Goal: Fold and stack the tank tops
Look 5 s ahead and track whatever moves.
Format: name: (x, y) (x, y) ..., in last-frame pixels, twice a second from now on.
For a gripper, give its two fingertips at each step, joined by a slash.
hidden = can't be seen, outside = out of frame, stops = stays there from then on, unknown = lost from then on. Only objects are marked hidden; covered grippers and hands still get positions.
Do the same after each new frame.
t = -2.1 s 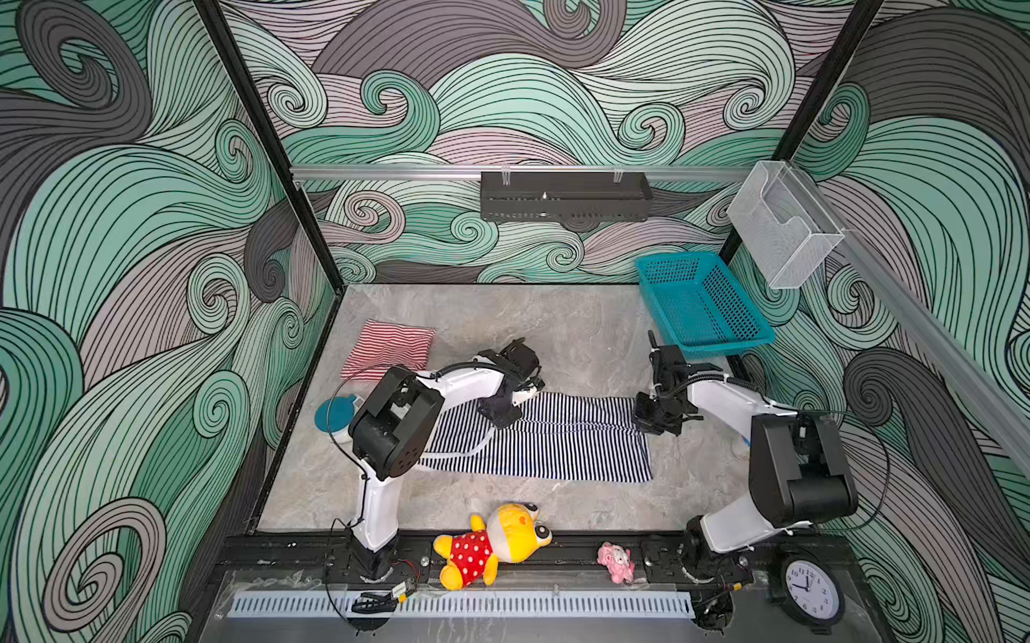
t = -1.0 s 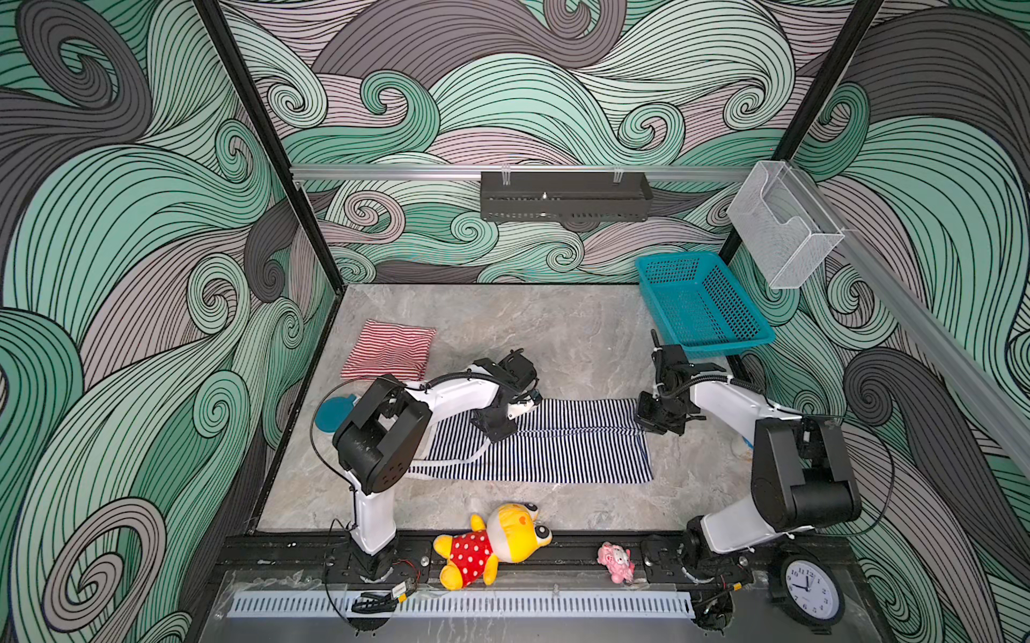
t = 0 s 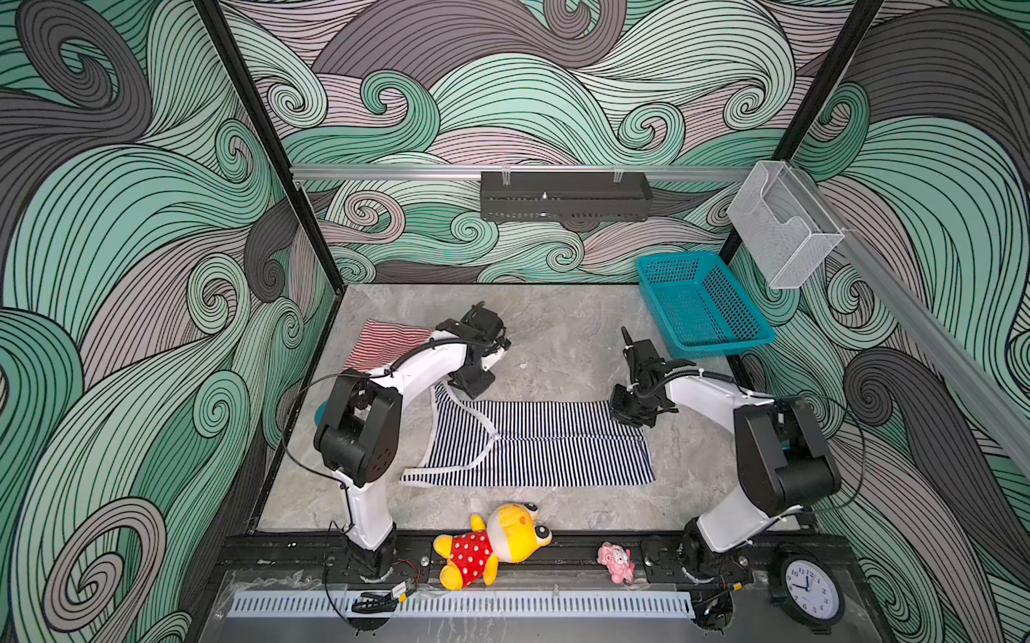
navy striped tank top: (539, 442) (538, 440) (538, 440) (538, 442) (539, 443) (539, 444) (539, 445) (542, 440) (564, 421) (552, 423) (551, 422)
robot's left gripper: (465, 379)/(478, 392) (444, 368)/(458, 378) (432, 383)/(441, 390) (426, 389)/(426, 390) (410, 396)/(416, 399) (415, 399)/(421, 402) (481, 409)/(486, 413) (490, 414)/(494, 418) (522, 349)/(526, 355) (513, 340)/(518, 346) (486, 377)/(491, 383)
robot's right gripper: (612, 418)/(619, 421) (602, 413)/(610, 417) (602, 413)/(610, 417) (603, 413)/(610, 417) (603, 414)/(611, 418) (608, 421)/(616, 424) (600, 417)/(610, 421) (610, 414)/(620, 419) (614, 434)/(624, 439) (597, 441)/(608, 445) (591, 421)/(601, 424)

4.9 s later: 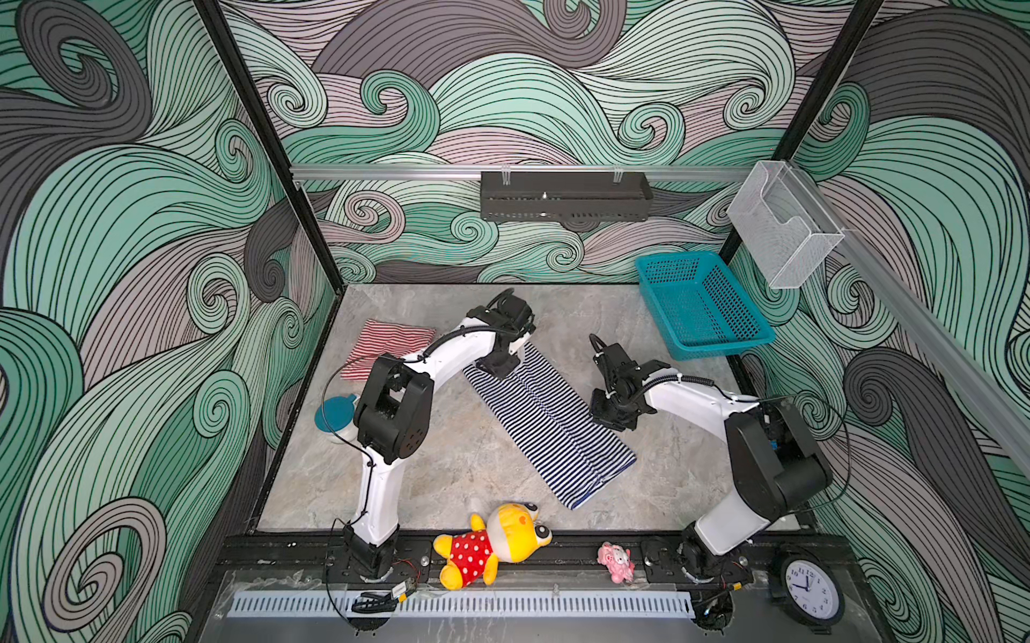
navy striped tank top: (550, 423) (553, 419) (547, 411) (541, 407) stops
robot's left gripper: (492, 362)/(498, 368) (485, 390)/(490, 395) (501, 352)/(506, 357) (481, 352)/(495, 363) (476, 402)/(489, 418) (492, 427)/(503, 445) (495, 450)/(505, 470) (506, 463)/(513, 486) (503, 479)/(508, 496) (509, 484)/(509, 485) (509, 491)/(509, 491)
robot's right gripper: (593, 421)/(603, 425) (590, 425)/(599, 428) (575, 438)/(584, 441) (572, 437)/(592, 446) (585, 471)/(604, 484) (585, 475)/(595, 484) (586, 478)/(587, 478) (577, 463)/(578, 463) (579, 464)/(580, 465) (586, 468)/(587, 468) (595, 467)/(596, 467)

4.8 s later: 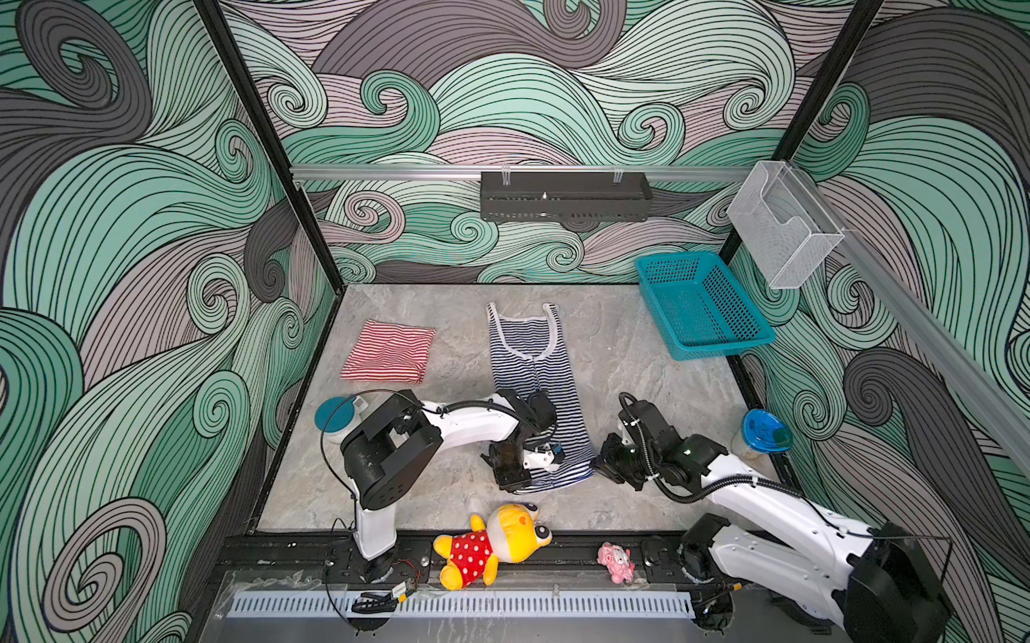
navy striped tank top: (538, 405) (540, 392) (541, 382) (539, 375) (534, 364) (530, 357) stops
robot's left gripper: (509, 491)/(510, 492) (519, 464)/(519, 465) (507, 399)/(507, 400) (502, 368)/(502, 368) (496, 349)/(496, 350) (493, 346)/(493, 346) (478, 327)/(488, 335) (485, 375)/(497, 388) (495, 381)/(504, 399) stops
robot's right gripper: (591, 466)/(591, 466) (597, 455)/(597, 456) (586, 392)/(587, 392) (574, 354)/(574, 355) (566, 339)/(566, 339) (561, 335)/(563, 336) (558, 326)/(565, 334) (563, 366)/(577, 376) (567, 384)/(579, 395) (566, 385)/(573, 392) (567, 386)/(570, 389)

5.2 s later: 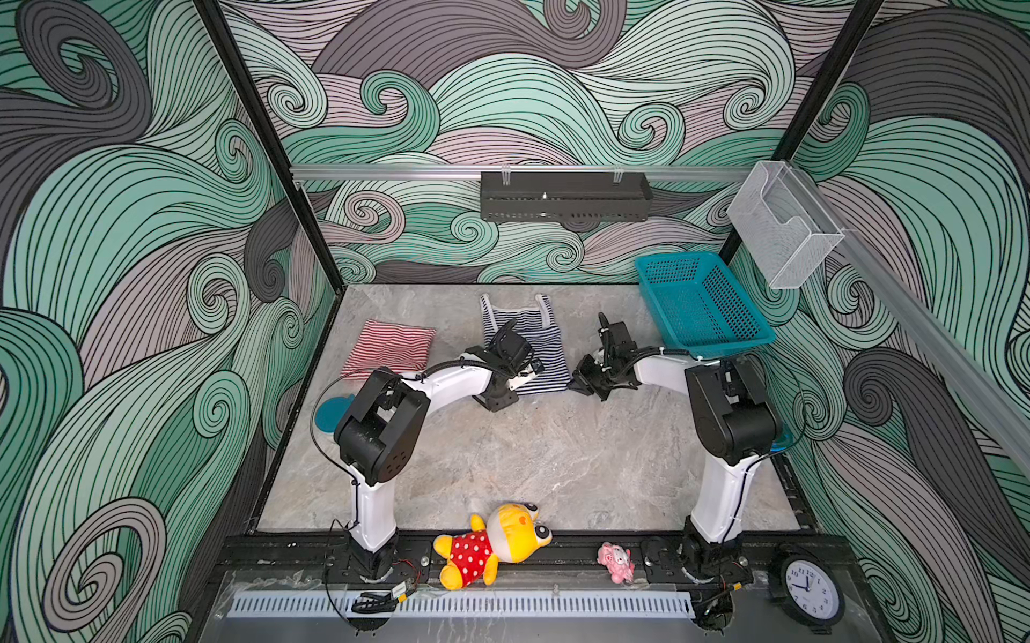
navy striped tank top: (526, 350) (525, 350) (526, 349) (528, 352) (539, 380) (569, 412) (577, 411) (575, 400) (576, 391) (586, 394) (586, 394)
robot's left gripper: (494, 383)/(503, 401) (494, 390)/(501, 404) (490, 389)/(494, 396) (494, 395)/(494, 396) (514, 427)/(514, 427) (535, 437)/(535, 437) (532, 388)/(532, 388) (530, 382)/(530, 382) (534, 359)/(537, 362) (531, 352)/(534, 355) (526, 371)/(530, 375)
robot's right gripper: (568, 386)/(568, 387) (568, 384)/(568, 385) (567, 377)/(568, 378) (568, 376)/(569, 377) (588, 390)/(588, 390) (609, 383)/(609, 383) (606, 365)/(607, 365) (601, 369)/(602, 369) (611, 360)/(611, 360) (623, 371)/(628, 378) (607, 363)/(609, 365)

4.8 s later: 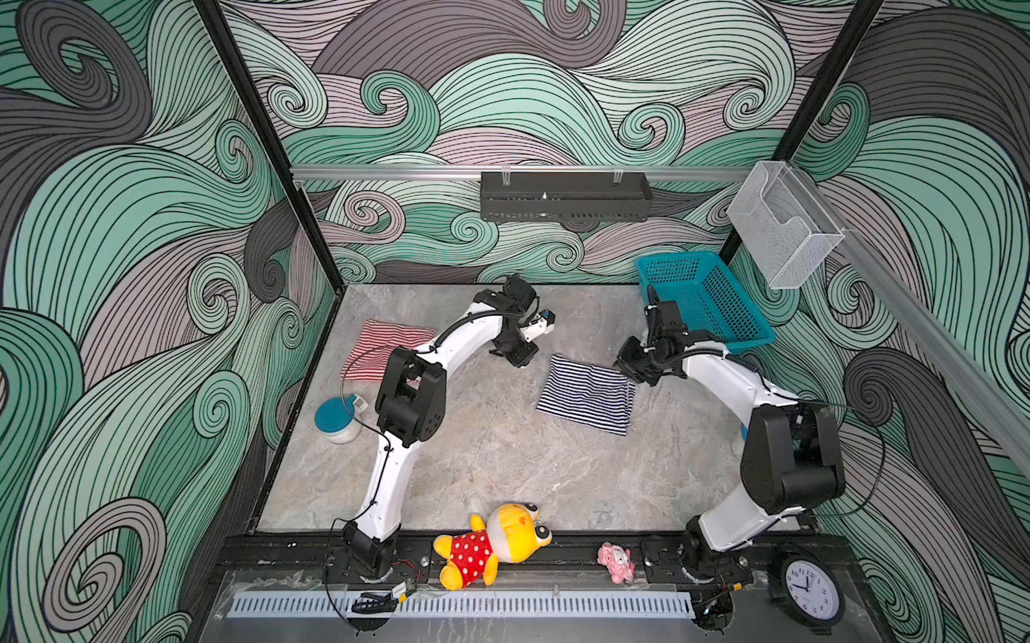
navy striped tank top: (586, 394) (586, 394) (586, 394) (586, 394) (585, 394) (585, 394) (585, 394) (574, 389) (536, 377) (491, 366) (465, 357)
robot's left gripper: (525, 360)/(528, 363) (530, 378)/(540, 384) (535, 392)/(546, 394) (535, 397)/(548, 396) (544, 395)/(558, 390) (551, 390)/(565, 386) (559, 396)/(563, 394) (553, 392)/(554, 391) (514, 377)/(515, 377) (461, 364)/(462, 364) (442, 355)/(443, 355)
robot's right gripper: (615, 365)/(621, 371) (614, 373)/(616, 375) (622, 382)/(630, 388) (624, 401)/(633, 407) (618, 403)/(627, 409) (617, 402)/(626, 408) (616, 401)/(625, 406) (616, 395)/(625, 401) (616, 389)/(624, 396) (603, 386)/(612, 392) (600, 380)/(608, 386)

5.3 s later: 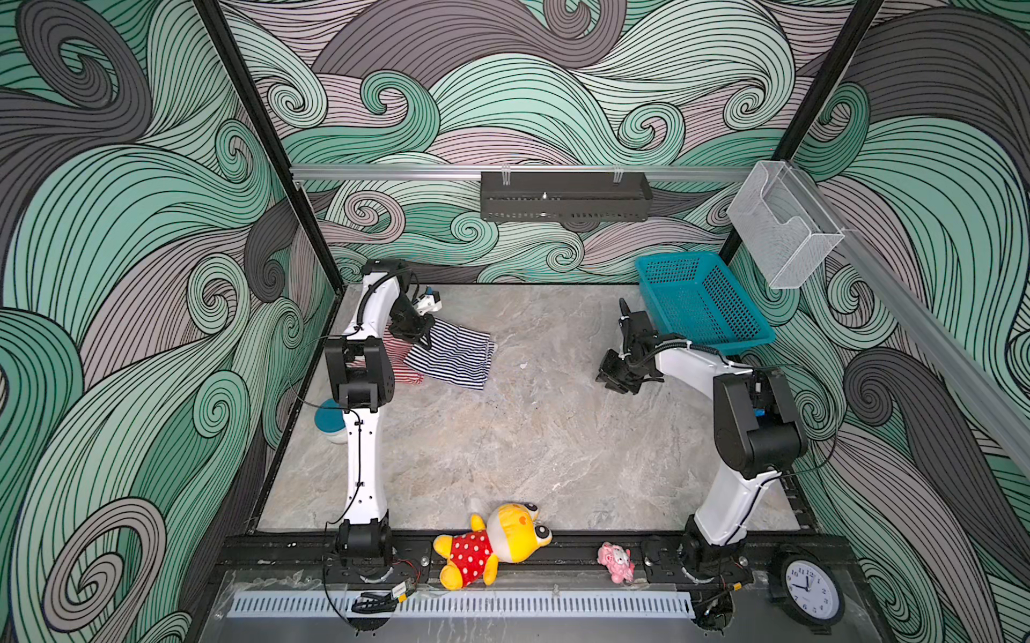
navy striped tank top: (451, 352) (426, 341) (409, 338) (401, 334) (393, 341) (393, 344) (394, 345) (395, 348) stops
robot's left gripper: (428, 348)/(429, 348) (409, 335)/(410, 335) (393, 329)/(394, 329) (383, 326)/(384, 326) (373, 331)/(374, 332) (364, 334)/(366, 335) (350, 330)/(365, 337) (353, 336)/(370, 341) (384, 371)/(400, 372) (390, 348)/(406, 349) (411, 369)/(436, 365)
robot's right gripper: (596, 379)/(605, 385) (592, 378)/(600, 384) (591, 379)/(599, 384) (590, 378)/(598, 384) (590, 378)/(598, 384) (590, 380)/(598, 385) (589, 380)/(598, 386) (588, 379)/(597, 385) (579, 378)/(588, 383) (580, 369)/(594, 377) (654, 345)/(683, 363)

